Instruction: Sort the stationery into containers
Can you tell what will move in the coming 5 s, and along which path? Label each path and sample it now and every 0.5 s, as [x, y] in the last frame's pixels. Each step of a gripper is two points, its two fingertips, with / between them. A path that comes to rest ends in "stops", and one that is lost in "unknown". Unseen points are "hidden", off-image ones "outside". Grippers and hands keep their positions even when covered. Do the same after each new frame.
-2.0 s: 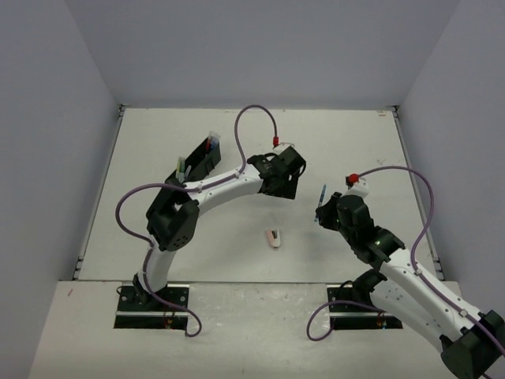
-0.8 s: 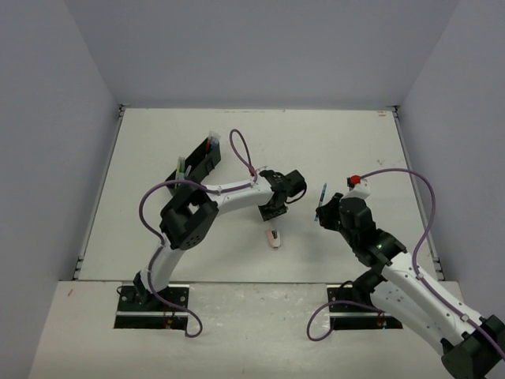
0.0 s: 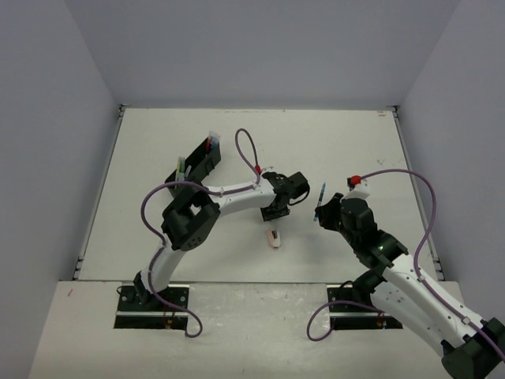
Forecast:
robot's left gripper: [268, 219]/[277, 216] [260, 210]/[283, 218] [259, 175]/[272, 199] [276, 169]/[272, 194] [279, 192]/[264, 212] [282, 208]/[264, 222] [278, 216]/[267, 223] [277, 217]/[272, 220] [273, 219]/[271, 220] [269, 217]/[268, 218] [256, 217]/[255, 218]

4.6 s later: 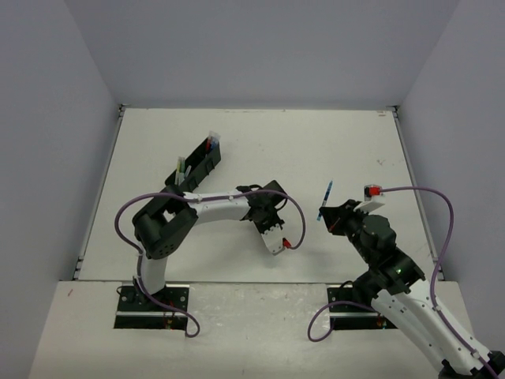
blue pen: [325, 201] [325, 201] [325, 201] [322, 201] [321, 201] [321, 201] [322, 201] [324, 200] [324, 200] [318, 202] [268, 237]
clear pen cap: hidden hidden hidden hidden hidden hidden [238, 239] [238, 239] [238, 239] [238, 239] [239, 204]
robot's left gripper: [268, 217]/[267, 218] [250, 220]/[249, 221] [243, 225]/[243, 226] [238, 234]/[238, 236] [235, 234]/[232, 246] [239, 179]/[255, 204] [216, 210]/[244, 203] [229, 236]/[243, 221] [235, 242]/[243, 233] [238, 241]/[238, 240] [245, 194]/[245, 194]
robot's right gripper: [322, 208]/[323, 208] [322, 208]/[323, 208] [322, 208]/[323, 208] [320, 208]/[321, 208] [319, 208]/[320, 208] [319, 208]/[320, 208] [320, 208]/[321, 208] [322, 207]/[322, 207] [321, 207]/[322, 207] [320, 208]/[321, 208] [260, 261]/[260, 260]

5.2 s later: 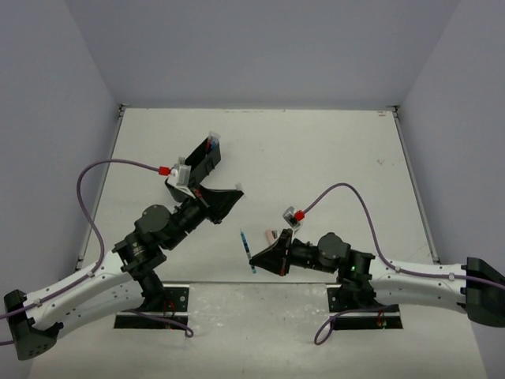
blue pen: [248, 251] [248, 231] [249, 228] [250, 229] [253, 226] [253, 223] [255, 215] [254, 212] [253, 209] [248, 204] [245, 211]
clear pen cap: [239, 189] [246, 198] [246, 198] [243, 193] [246, 194] [249, 197] [252, 193] [250, 190] [247, 187] [240, 180] [238, 189]
robot's left gripper: [241, 191]/[241, 191] [246, 199]/[246, 199] [247, 200]/[247, 200] [243, 194]/[243, 194] [246, 195]/[246, 195] [250, 197]/[250, 198] [252, 196]/[252, 196] [249, 190]/[249, 190] [250, 191]/[250, 191] [252, 199]/[254, 200] [250, 208]/[251, 210]
robot's right gripper: [250, 260]/[250, 260] [248, 240]/[248, 239] [251, 237]/[251, 237] [251, 239]/[251, 238] [253, 236]/[254, 235] [254, 233]/[255, 232] [256, 224]/[256, 223] [257, 216]/[258, 216] [256, 218]/[256, 217] [251, 212]/[252, 211] [243, 219]/[246, 215]

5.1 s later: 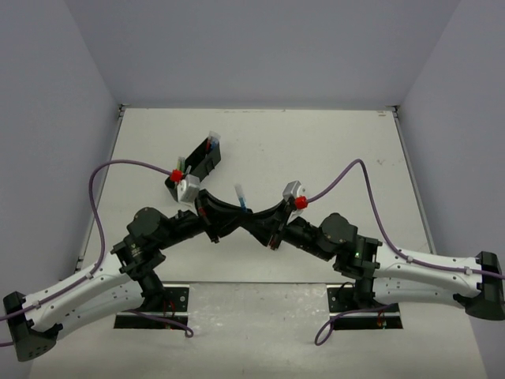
blue pen: [245, 212] [252, 214] [255, 221] [254, 228] [256, 226] [257, 216] [257, 220] [258, 226] [260, 226] [265, 225] [265, 220]
clear pen cap: [239, 191] [249, 194] [250, 202] [249, 212] [249, 215] hidden hidden [256, 209] [259, 211] [265, 211] [265, 204]
robot's left gripper: [252, 212]/[253, 213] [254, 203]/[259, 229] [247, 189]/[254, 212] [256, 210]/[256, 212] [258, 210]/[258, 212] [262, 199]/[262, 200] [263, 205]/[263, 206] [260, 190]/[267, 201] [262, 200]/[266, 208] [268, 214]/[268, 215] [270, 209]/[270, 211]
robot's right gripper: [240, 221]/[243, 217] [240, 227]/[241, 225] [247, 238]/[248, 236] [248, 244]/[248, 242] [247, 240]/[248, 238] [254, 227]/[255, 225] [251, 239]/[252, 238] [248, 241]/[248, 239] [252, 242]/[252, 240] [254, 241]/[254, 239] [256, 233]/[256, 231]

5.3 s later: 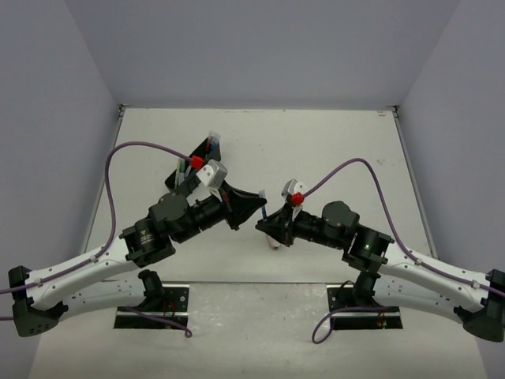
blue pen: [264, 213] [238, 187] hidden hidden hidden [212, 147] [212, 147] [212, 147] [212, 147] [212, 147] hidden
clear pen cap: [262, 197] [234, 167] hidden hidden hidden [212, 136] [212, 136] [212, 136] [212, 136] [212, 136] hidden
pink and white mini stapler: [273, 238] [273, 238] [273, 238] [273, 238] [273, 238] [273, 238] hidden [252, 232] [259, 219] [255, 201] [228, 143]
robot's left gripper: [263, 196]/[264, 197] [220, 152]/[222, 152] [196, 114]/[197, 114] [202, 121]/[203, 121] [196, 130]/[217, 130] [184, 134]/[210, 134] [183, 166]/[209, 166] [236, 203]/[249, 208] [256, 212]/[263, 218] [260, 204]/[263, 206] [217, 130]/[221, 133]
robot's right gripper: [256, 225]/[257, 222] [257, 213]/[275, 195] [260, 209]/[279, 193] [257, 212]/[276, 197] [254, 213]/[272, 198] [264, 238]/[284, 231] [268, 243]/[277, 240] [252, 239]/[259, 233] [253, 224]/[260, 219] [249, 227]/[269, 212] [272, 217]/[297, 208]

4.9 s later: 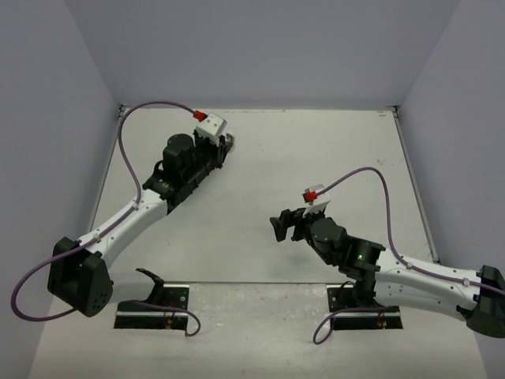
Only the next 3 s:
pink and white mini stapler: [228, 143] hidden hidden hidden hidden [192, 168] [192, 168]
robot's left gripper: [226, 140]/[231, 143] [209, 136]/[213, 139] [201, 152]/[205, 154] [194, 150]/[198, 152] [190, 149]/[200, 154] [122, 126]/[158, 122] [110, 194]/[143, 186]
robot's right gripper: [271, 218]/[296, 210] [271, 219]/[295, 210] [270, 222]/[293, 212] [269, 223]/[292, 213] [267, 226]/[291, 215] [291, 204]/[319, 200] [326, 200]/[359, 202]

